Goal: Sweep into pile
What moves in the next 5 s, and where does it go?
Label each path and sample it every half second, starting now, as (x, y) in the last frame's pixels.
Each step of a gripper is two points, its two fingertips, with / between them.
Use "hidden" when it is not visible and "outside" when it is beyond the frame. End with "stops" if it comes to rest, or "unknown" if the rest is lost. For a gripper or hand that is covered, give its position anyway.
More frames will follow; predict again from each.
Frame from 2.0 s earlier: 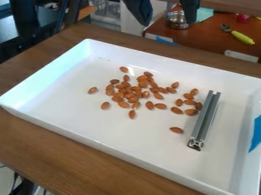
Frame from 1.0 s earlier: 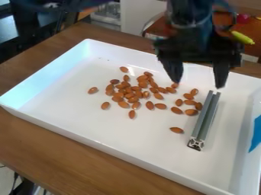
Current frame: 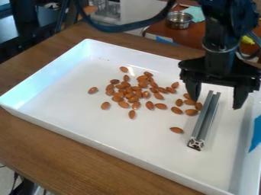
aluminum extrusion bar: (205, 120) (205, 120) (205, 120) (206, 120) (208, 121) (196, 116) (157, 104) (128, 97) (97, 88) (79, 85) (120, 87)
brown almonds: (146, 94) (146, 94) (146, 94) (146, 94) (146, 94) (143, 93) (132, 90) (115, 85) (96, 78) (84, 75) (84, 75)
black robot gripper: (195, 102)/(237, 109) (194, 107)/(235, 115) (194, 112)/(233, 122) (198, 115)/(226, 123) (201, 116)/(219, 121) (189, 111)/(206, 115) (150, 97)/(164, 101) (120, 89)/(133, 93) (91, 78)/(103, 83) (75, 76)/(87, 80) (114, 79)/(128, 82)

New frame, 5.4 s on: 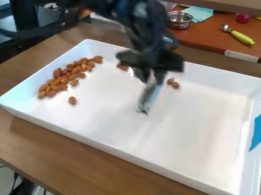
aluminum extrusion bar: (152, 90) (178, 97) (183, 99) (170, 95) (140, 85) (110, 78) (100, 67) (115, 53) (112, 68) (96, 101) (79, 94)
brown almonds: (84, 76) (84, 76) (84, 76) (84, 76) (78, 75) (71, 74) (68, 74) stops
black robot gripper: (145, 82)/(160, 84) (171, 91)/(186, 93) (176, 94)/(192, 96) (163, 90)/(178, 92) (133, 80)/(146, 82) (102, 72)/(115, 73) (92, 61)/(106, 62) (105, 48)/(120, 48) (103, 63)/(116, 65) (89, 91)/(100, 95) (74, 86)/(85, 91)

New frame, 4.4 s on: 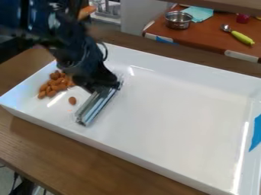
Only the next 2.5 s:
aluminum extrusion bar: (99, 102) (83, 96) (62, 85) (109, 80) (159, 88) (205, 112)
black robot gripper: (92, 92)/(103, 95) (78, 87)/(89, 92) (60, 81)/(69, 85) (106, 73)/(119, 79) (156, 80)/(172, 87) (200, 104)/(219, 113)

